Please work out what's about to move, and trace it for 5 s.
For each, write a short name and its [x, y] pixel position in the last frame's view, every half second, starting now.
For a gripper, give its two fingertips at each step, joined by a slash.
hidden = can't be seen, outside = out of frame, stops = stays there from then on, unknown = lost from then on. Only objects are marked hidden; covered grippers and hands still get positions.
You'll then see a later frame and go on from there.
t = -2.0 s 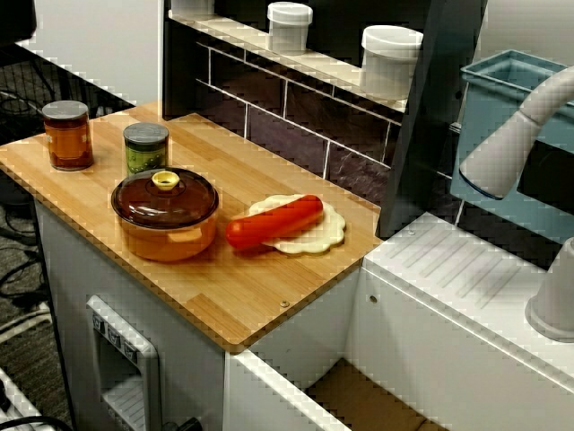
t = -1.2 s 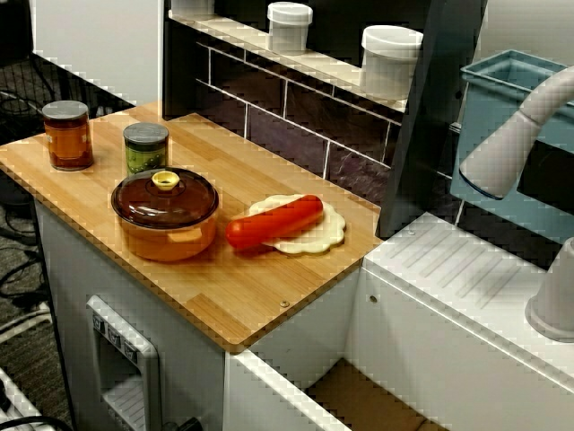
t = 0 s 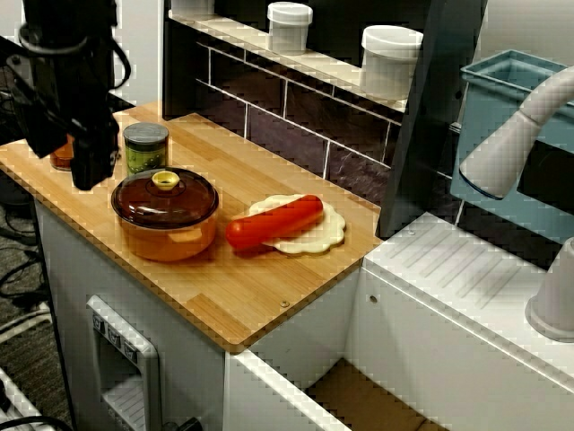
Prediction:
orange pot: [167, 219] [167, 219] [167, 219] [167, 219] [167, 219] [167, 219] [167, 219] [191, 206] [211, 196] [229, 189] [232, 187]
glass lid with yellow knob: [165, 197] [165, 197] [165, 197] [165, 197] [165, 197] [165, 197] [165, 197] [190, 185] [212, 176] [228, 169] [234, 167]
red sausage: [274, 222] [274, 222] [274, 222] [274, 222] [274, 222] [274, 222] [274, 222] [275, 222] [279, 222] [287, 221] [289, 221]
cream scalloped plate: [297, 224] [297, 224] [297, 224] [297, 224] [297, 224] [297, 224] [297, 224] [298, 224] [304, 226] [315, 228] [317, 229]
black robot gripper: [41, 154]/[86, 188] [31, 188]/[77, 224] [31, 216]/[82, 249] [56, 249]/[83, 268] [68, 260]/[76, 265] [73, 250]/[81, 255] [100, 239]/[109, 243] [125, 221]/[134, 226] [150, 208]/[159, 212] [174, 203]/[183, 207] [188, 191]/[197, 194]

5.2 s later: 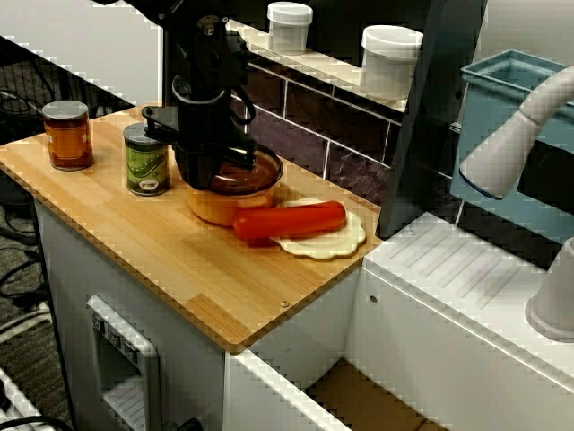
black robot gripper: [193, 185]/[202, 189] [177, 176]/[189, 181] [143, 152]/[182, 169] [144, 133]/[191, 158] [167, 118]/[210, 143] [191, 110]/[232, 130] [210, 117]/[246, 137] [208, 128]/[243, 151] [213, 139]/[247, 162] [217, 146]/[245, 166] [219, 150]/[239, 166]

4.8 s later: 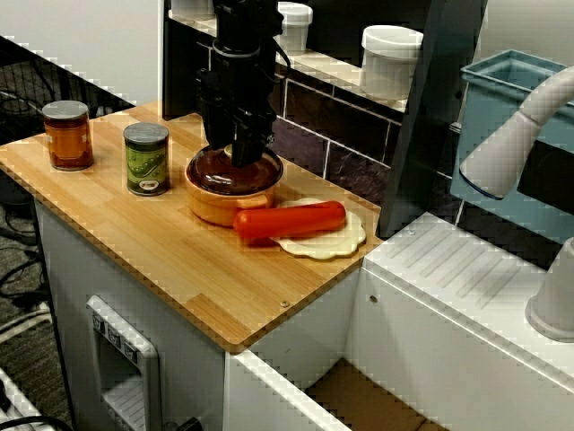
glass lid with yellow knob: [235, 167] [231, 165] [218, 144] [198, 107] [171, 66] [148, 60] [138, 64] [131, 66] [129, 66] [129, 75] [127, 126]
black robot gripper: [218, 148]/[241, 166] [217, 149]/[234, 162] [204, 129]/[222, 139] [181, 94]/[200, 100] [153, 53]/[173, 59] [130, 47]/[151, 53] [121, 52]/[142, 58] [114, 54]/[135, 60] [113, 55]/[134, 60] [113, 65]/[134, 71] [106, 81]/[136, 89]

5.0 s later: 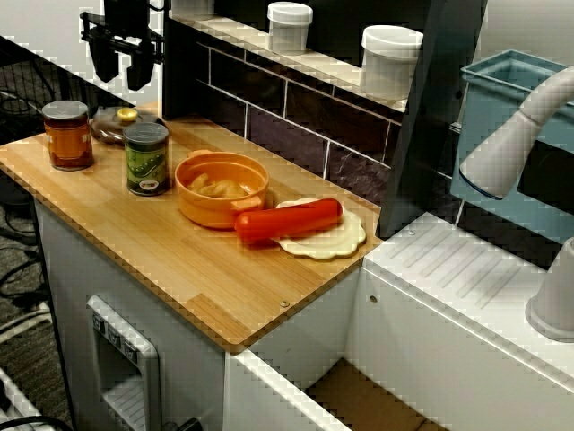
black robot gripper: [106, 81]/[136, 89] [103, 79]/[140, 90] [90, 75]/[126, 87] [72, 71]/[106, 85] [52, 69]/[85, 84] [38, 71]/[69, 86] [24, 71]/[56, 87] [11, 71]/[42, 86] [2, 78]/[34, 95] [1, 85]/[29, 102] [0, 90]/[23, 106]

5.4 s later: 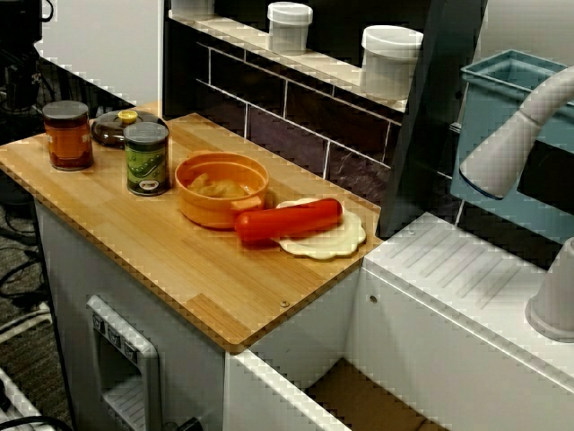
orange can of beans: [68, 136] [68, 136] [68, 136] [69, 136] [72, 137] [80, 143] [89, 148] [95, 153] [101, 158] [103, 165] [104, 168]
black robot gripper: [0, 93]/[18, 110] [3, 96]/[12, 101] [8, 101]/[15, 104] [25, 107]/[32, 110] [38, 114]/[45, 117] [43, 121]/[51, 125] [48, 128]/[56, 132] [54, 129]/[62, 132] [60, 129]/[68, 133] [62, 138]/[70, 142] [65, 136]/[73, 140]

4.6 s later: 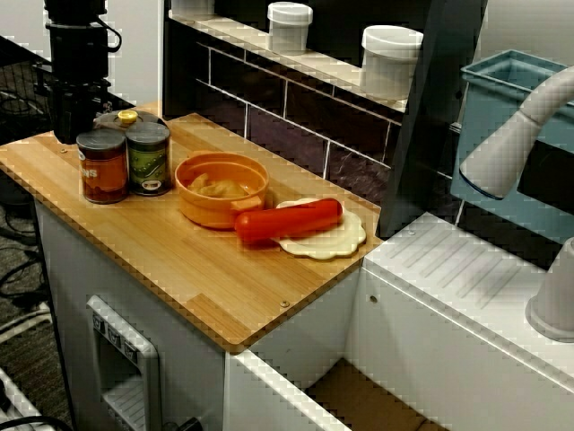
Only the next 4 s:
orange can of beans: [103, 166] [105, 169] [109, 173] [114, 176] [119, 179] [124, 180] stops
black robot gripper: [63, 140]/[71, 144] [65, 138]/[73, 141] [64, 144]/[72, 147] [62, 151]/[71, 154] [64, 158]/[73, 162] [67, 163]/[76, 167] [67, 163]/[77, 167] [52, 141]/[80, 149] [53, 127]/[97, 145]

